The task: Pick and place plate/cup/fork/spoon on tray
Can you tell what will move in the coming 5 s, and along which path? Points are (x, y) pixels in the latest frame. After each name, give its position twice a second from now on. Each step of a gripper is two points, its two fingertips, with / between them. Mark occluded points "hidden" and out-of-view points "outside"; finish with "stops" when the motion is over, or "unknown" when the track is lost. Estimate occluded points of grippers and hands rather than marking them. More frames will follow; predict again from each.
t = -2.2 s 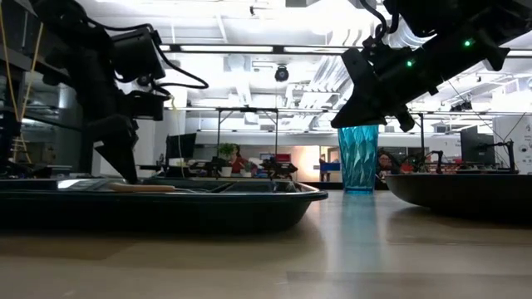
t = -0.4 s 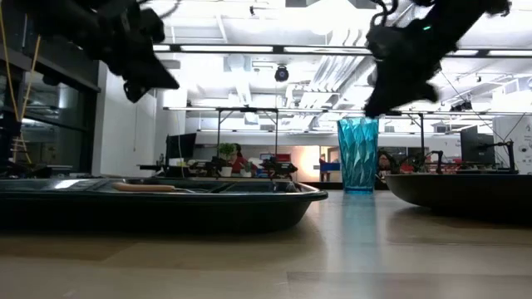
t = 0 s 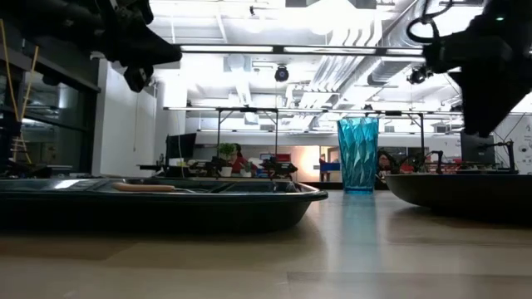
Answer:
dark round plate: (511, 196) (511, 196) (511, 196) (491, 196) (471, 195) (454, 137) (356, 48) (233, 114) (162, 147) (133, 159) (119, 171)
left gripper: (182, 55)/(179, 52) (184, 67)/(180, 66) (185, 70)/(181, 68) (184, 71)/(180, 70) (183, 73)/(180, 71) (182, 72)/(179, 71) (184, 66)/(181, 65) (184, 22)/(180, 21) (179, 4)/(175, 3) (176, 0)/(172, 0) (176, 0)/(172, 0)
right gripper: (468, 134)/(484, 136) (485, 164)/(506, 158) (478, 174)/(495, 167) (481, 182)/(496, 176) (483, 189)/(497, 186) (464, 132)/(473, 133) (418, 67)/(425, 73) (318, 126)/(326, 135) (263, 163)/(270, 170) (243, 169)/(252, 174) (232, 159)/(248, 166)

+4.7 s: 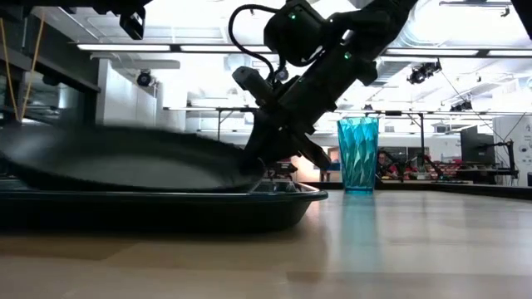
dark round plate: (128, 162) (113, 178) (101, 181) stops
right gripper: (241, 167)/(250, 171) (225, 154)/(246, 162) (220, 149)/(234, 163) (290, 116)/(301, 120) (378, 145)/(383, 144) (350, 79)/(362, 86) (349, 94)/(358, 97) (344, 121)/(355, 120) (350, 133)/(360, 130) (355, 133)/(358, 130) (356, 132)/(358, 130)

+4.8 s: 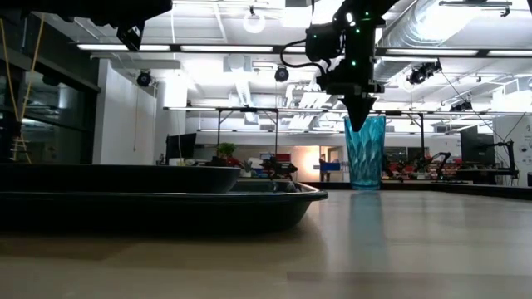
blue translucent cup: (365, 152) (365, 152) (366, 152) (366, 152) (363, 149) (332, 131) (278, 120) (274, 130) (272, 136) (270, 141) (271, 141)
right gripper: (356, 132)/(358, 130) (356, 132)/(358, 130) (356, 132)/(358, 130) (356, 132)/(358, 130) (354, 128)/(356, 126) (326, 106)/(328, 104) (276, 91)/(279, 89) (271, 100)/(274, 97) (269, 105)/(272, 103) (267, 110)/(270, 108) (267, 110)/(270, 108)

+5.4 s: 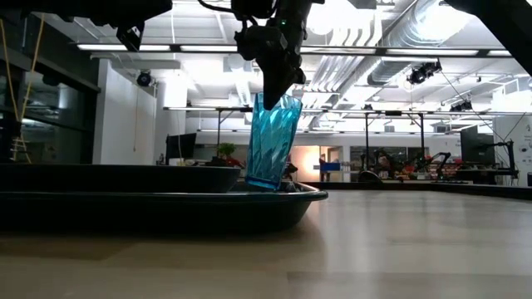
right gripper: (267, 110)/(270, 108) (267, 110)/(270, 108) (268, 115)/(271, 113) (268, 120)/(271, 118) (270, 122)/(267, 119) (272, 119)/(266, 114) (271, 109)/(265, 104) (267, 96)/(261, 90) (265, 89)/(260, 81) (266, 89)/(260, 81) (274, 84)/(270, 72)

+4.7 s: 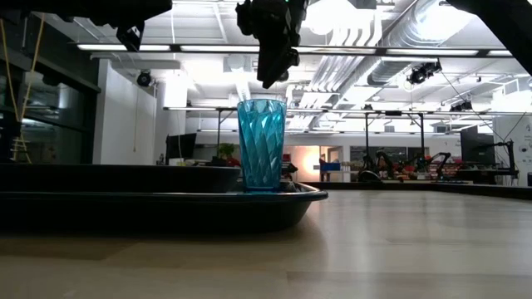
left gripper: (172, 6)/(169, 4) (172, 6)/(169, 4) (172, 6)/(169, 4) (172, 6)/(169, 4) (172, 6)/(169, 4) (172, 6)/(169, 4) (172, 6)/(169, 4) (172, 6)/(169, 4) (159, 22)/(156, 19) (136, 34)/(133, 32) (131, 63)/(127, 61)
right gripper: (266, 89)/(260, 81) (280, 81)/(276, 66) (320, 0)/(320, 0) (349, 19)/(347, 2) (371, 29)/(370, 13) (392, 29)/(393, 18) (412, 45)/(414, 41) (412, 72)/(414, 68) (416, 69)/(417, 65) stops

